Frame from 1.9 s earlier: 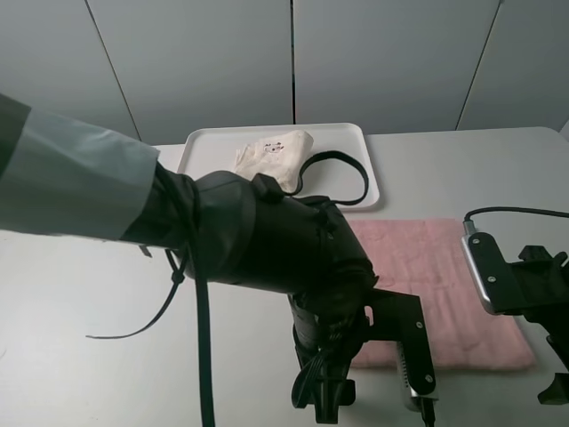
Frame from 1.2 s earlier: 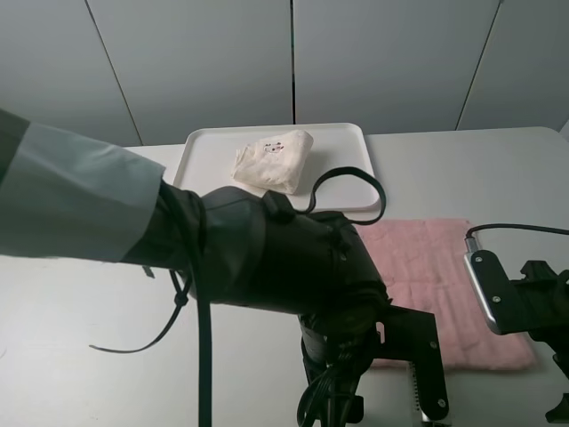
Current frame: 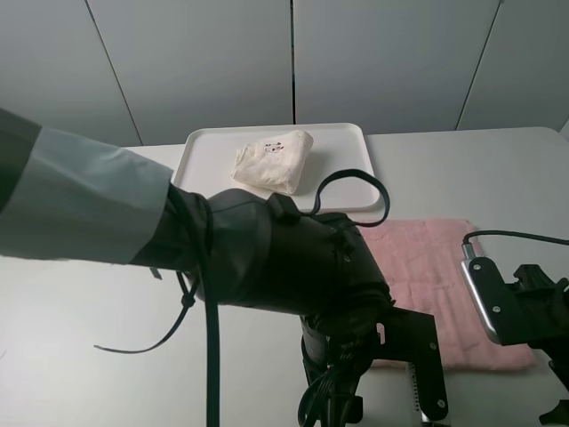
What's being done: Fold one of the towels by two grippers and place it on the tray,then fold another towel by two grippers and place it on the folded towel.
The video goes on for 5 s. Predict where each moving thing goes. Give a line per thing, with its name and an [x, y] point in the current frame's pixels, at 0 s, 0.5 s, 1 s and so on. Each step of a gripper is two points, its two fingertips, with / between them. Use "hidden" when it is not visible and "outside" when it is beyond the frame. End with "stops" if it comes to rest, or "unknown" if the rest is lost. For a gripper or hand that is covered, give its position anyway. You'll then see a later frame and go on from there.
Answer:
pink towel: [420, 294] [420, 294] [419, 294] [419, 295] [421, 301] [421, 301] [421, 301] [421, 295] [420, 281] [420, 266] [417, 255]
left gripper: [347, 356]/[351, 407] [347, 356]/[351, 407] [346, 356]/[351, 408] [346, 357]/[349, 408] [346, 357]/[349, 407] [348, 360]/[351, 394] [353, 360]/[355, 376] [357, 343]/[358, 349] [359, 299]/[361, 304] [361, 255]/[362, 260] [351, 222]/[353, 228]
right gripper: [549, 364]/[540, 418] [549, 378]/[542, 425] [541, 376]/[536, 423] [522, 364]/[517, 398] [505, 356]/[504, 366] [504, 354]/[502, 363] [502, 352]/[501, 362] [499, 342]/[499, 351] [499, 317]/[498, 325] [497, 291]/[496, 298] [484, 249]/[485, 255]

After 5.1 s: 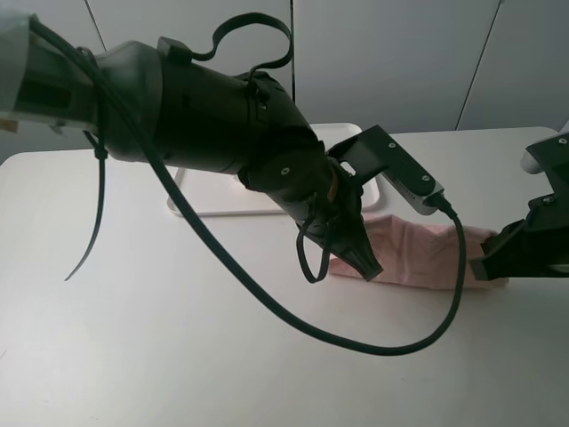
left gripper: [349, 217]/[351, 222] [347, 213]/[351, 228] [344, 208]/[351, 232] [319, 208]/[346, 230] [290, 214]/[339, 231] [292, 223]/[342, 237] [287, 236]/[338, 249] [284, 242]/[336, 254] [281, 249]/[334, 259] stops
right gripper: [482, 243]/[483, 248] [465, 230]/[471, 242] [453, 221]/[464, 238] [470, 229]/[510, 243] [487, 238]/[565, 249] [485, 236]/[563, 249] [484, 238]/[560, 249] [480, 249]/[548, 255] [476, 261]/[536, 261] [459, 266]/[515, 264] [459, 268]/[509, 267]

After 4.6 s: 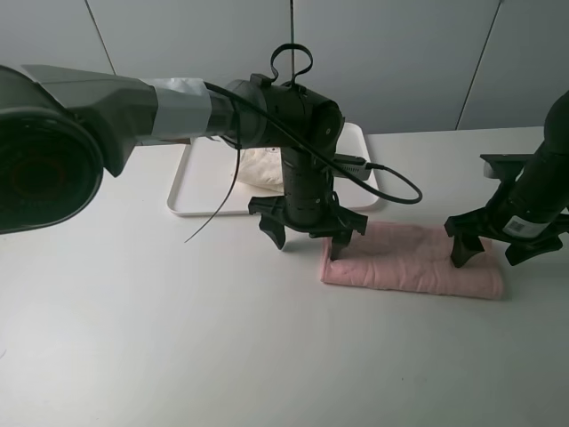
pink towel: [412, 259] [412, 259] [412, 259] [414, 259] [417, 260] [414, 256] [401, 254] [386, 253] [374, 251] [367, 250] [360, 247]
right gripper: [457, 267]/[512, 264] [459, 269]/[508, 267] [461, 270]/[504, 270] [467, 269]/[484, 262] [471, 271]/[487, 264] [463, 255]/[477, 252] [438, 242]/[448, 242] [409, 231]/[415, 235] [384, 222]/[386, 229] [369, 219]/[371, 227] [364, 217]/[366, 226]

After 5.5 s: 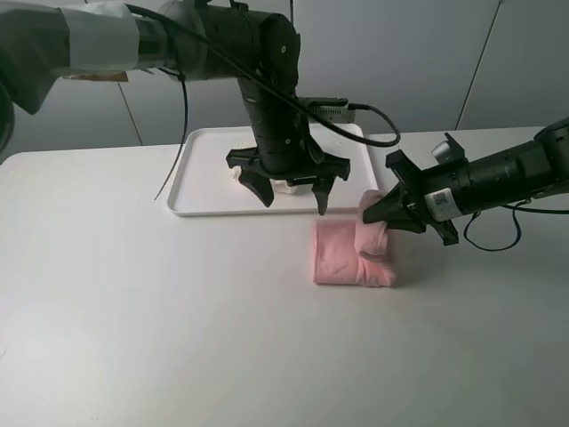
pink towel: [357, 245] [351, 241] [346, 238] [342, 235] [342, 235] [332, 237] [308, 211] [282, 175] [258, 103] [259, 117] [264, 147]
left gripper: [269, 206]/[322, 215] [264, 196]/[317, 204] [260, 186]/[313, 194] [257, 178]/[309, 185] [257, 178]/[309, 185] [252, 175]/[303, 182] [246, 150]/[293, 149] [238, 120]/[280, 107] [200, 75]/[239, 54] stops
right gripper: [363, 215]/[365, 223] [359, 213]/[369, 225] [355, 211]/[372, 227] [354, 214]/[378, 232] [363, 232]/[390, 251] [351, 241]/[359, 250] [328, 210]/[332, 218] [302, 168]/[305, 175] [276, 97]/[280, 104] [274, 113]/[278, 120] [276, 145]/[287, 154]

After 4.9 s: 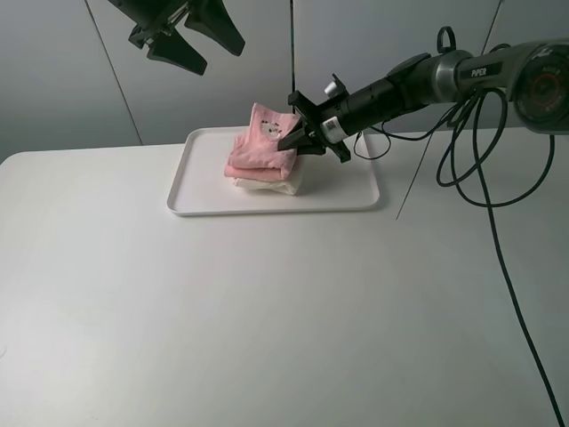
left gripper: [202, 75]/[240, 55] [200, 73]/[237, 54] [156, 45]/[195, 27] [124, 26]/[164, 7] outside outside outside outside outside outside outside
right gripper: [277, 145]/[284, 151] [276, 144]/[299, 159] [340, 121]/[385, 118] [387, 105]/[447, 88] outside outside outside outside outside outside outside

